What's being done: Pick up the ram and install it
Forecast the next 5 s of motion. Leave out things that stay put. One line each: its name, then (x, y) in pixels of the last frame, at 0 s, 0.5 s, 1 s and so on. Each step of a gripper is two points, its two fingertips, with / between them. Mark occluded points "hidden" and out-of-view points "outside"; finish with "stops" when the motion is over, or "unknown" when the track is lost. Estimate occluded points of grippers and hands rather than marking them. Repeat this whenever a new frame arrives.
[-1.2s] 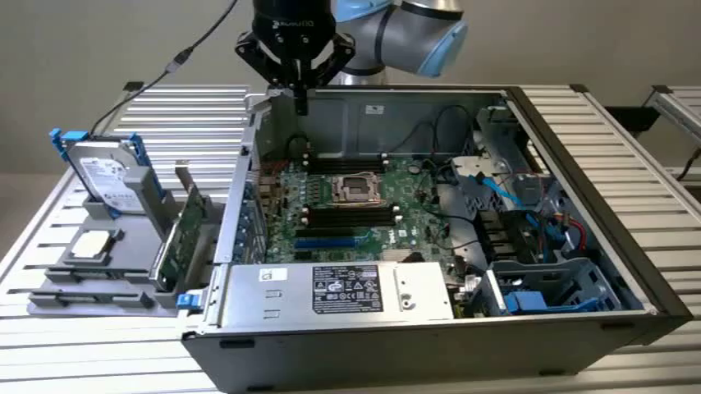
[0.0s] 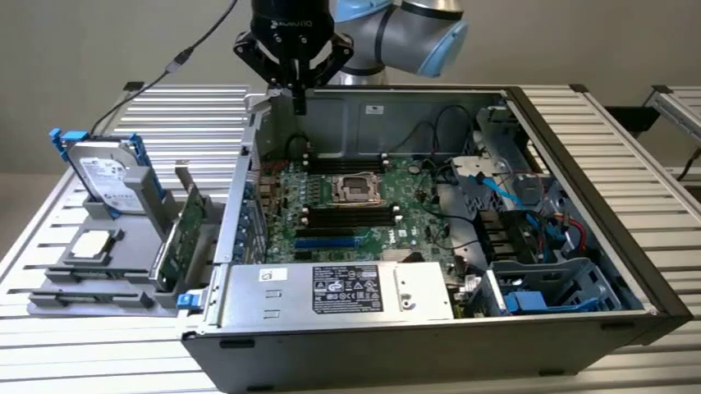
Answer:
gripper: (301, 110)/(300, 110) (282, 111)/(281, 111) (263, 113)/(263, 113) (245, 115)/(245, 115) (227, 118)/(227, 118) (210, 121)/(209, 121) (196, 124)/(195, 124) (179, 127)/(179, 127) (160, 131)/(160, 131) (139, 136)/(139, 136) (118, 143)/(117, 143)

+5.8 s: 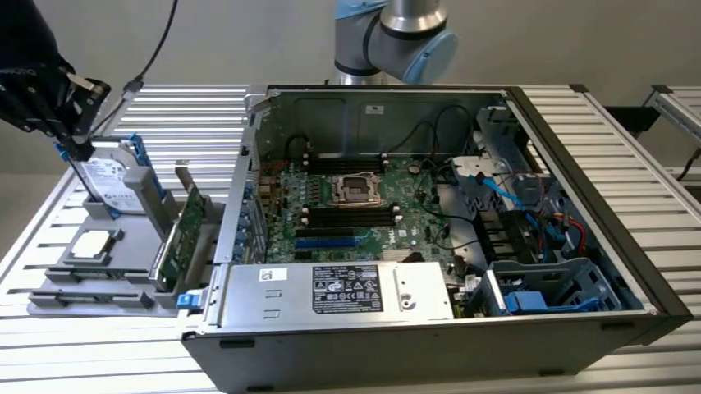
gripper: (86, 155)/(85, 155) (70, 166)/(69, 166) (66, 169)/(66, 169) (66, 170)/(66, 169) (66, 170)/(66, 169) (66, 170)/(66, 169) (65, 170)/(64, 170) stops

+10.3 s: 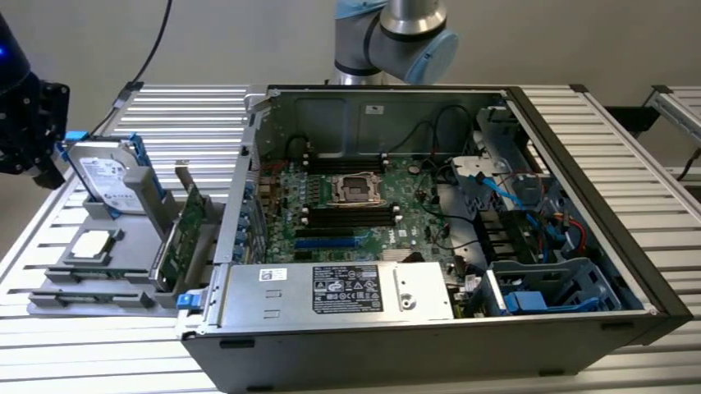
gripper: (52, 184)/(51, 184) (51, 185)/(51, 185) (51, 184)/(48, 187) (55, 182)/(43, 195) (55, 192)/(43, 205) (55, 202)/(43, 216) (55, 212)/(44, 226) (56, 222)/(45, 236) (57, 231)/(47, 246) (60, 238)/(50, 253) (63, 244)/(54, 259)

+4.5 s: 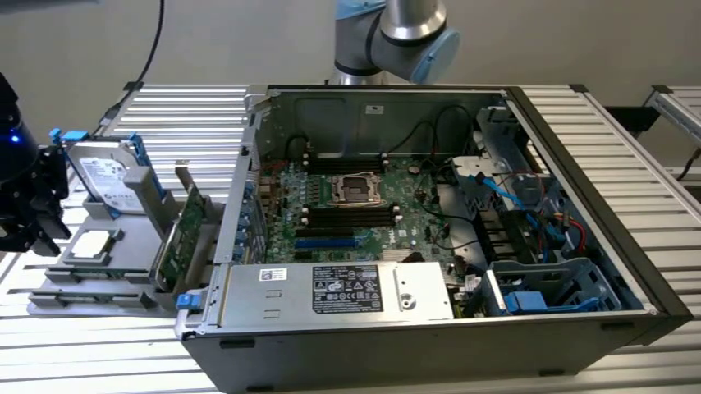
gripper: (60, 238)/(50, 253) (63, 244)/(54, 259) (67, 251)/(57, 266) (70, 256)/(61, 271) (74, 261)/(65, 276) (79, 265)/(70, 280) (82, 270)/(74, 284) (86, 274)/(78, 289) (89, 278)/(81, 293) (92, 282)/(85, 297) (96, 286)/(89, 301)

